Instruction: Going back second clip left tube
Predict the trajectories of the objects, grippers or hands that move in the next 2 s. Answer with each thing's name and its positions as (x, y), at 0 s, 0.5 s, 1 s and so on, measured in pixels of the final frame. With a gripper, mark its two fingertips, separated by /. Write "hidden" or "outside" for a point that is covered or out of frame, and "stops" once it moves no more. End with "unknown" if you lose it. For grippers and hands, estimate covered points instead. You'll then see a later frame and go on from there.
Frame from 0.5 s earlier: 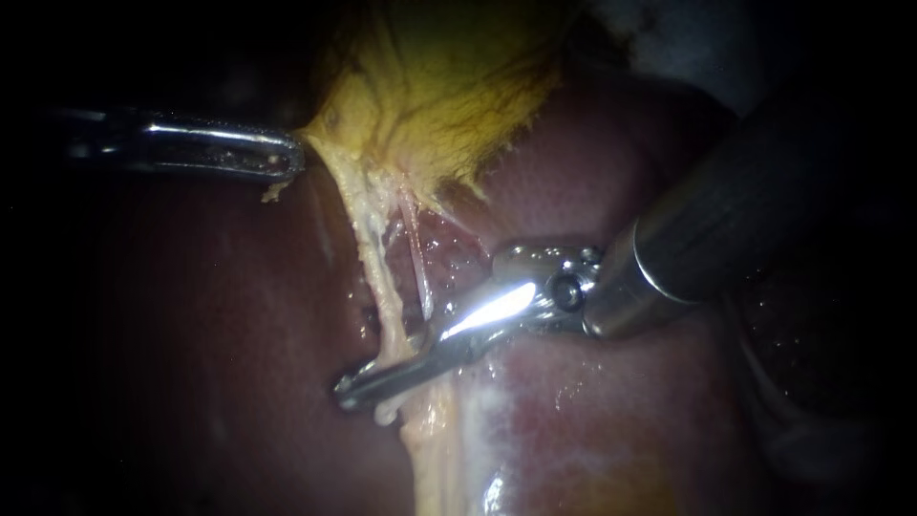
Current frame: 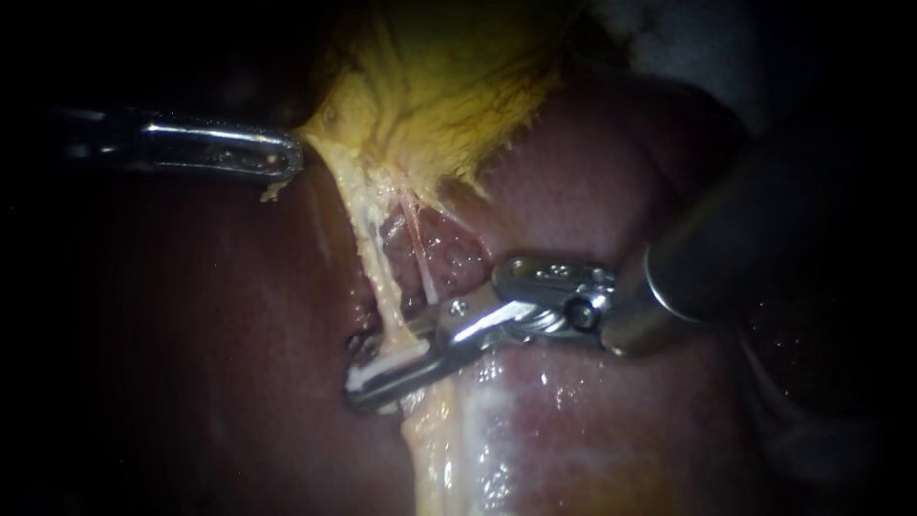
yellow-green gallbladder: (434, 86) (433, 86) (431, 86) (434, 86) (454, 86)
thick cream-colored duct: (381, 284) (381, 284) (380, 284) (381, 284) (404, 289)
left gripper: (301, 146)/(295, 169) (298, 146)/(292, 169) (297, 145)/(291, 168) (302, 148)/(297, 171) (360, 164)/(354, 186)
right gripper: (351, 347)/(352, 404) (426, 315)/(428, 398) (507, 267)/(514, 355) (537, 254)/(543, 347) (546, 261)/(553, 355)

